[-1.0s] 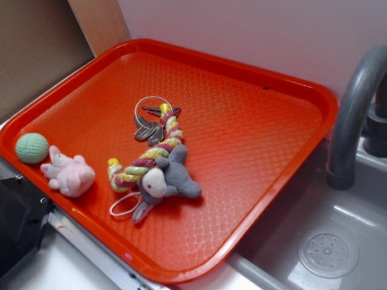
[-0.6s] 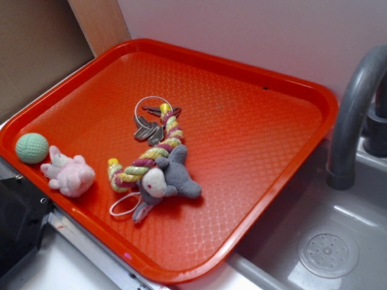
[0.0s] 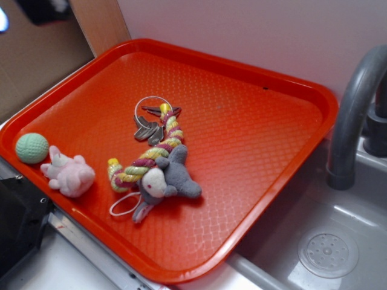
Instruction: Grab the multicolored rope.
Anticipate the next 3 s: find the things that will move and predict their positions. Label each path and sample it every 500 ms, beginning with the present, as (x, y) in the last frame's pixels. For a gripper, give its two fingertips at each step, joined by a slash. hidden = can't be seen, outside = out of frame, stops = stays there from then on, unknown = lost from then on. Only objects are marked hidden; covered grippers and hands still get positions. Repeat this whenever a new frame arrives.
multicolored twisted rope: (152, 155) (152, 155) (152, 155) (151, 156) (149, 159) (137, 134) (82, 30)
gray plush bunny: (167, 180) (167, 180) (167, 181) (165, 184) (159, 187) stops
robot's right gripper: (11, 25)/(62, 14) (99, 71)/(149, 60) (138, 110)/(187, 106) (157, 142)/(204, 145) (168, 152)/(197, 155) (158, 132)/(180, 136) (104, 25)/(128, 27)

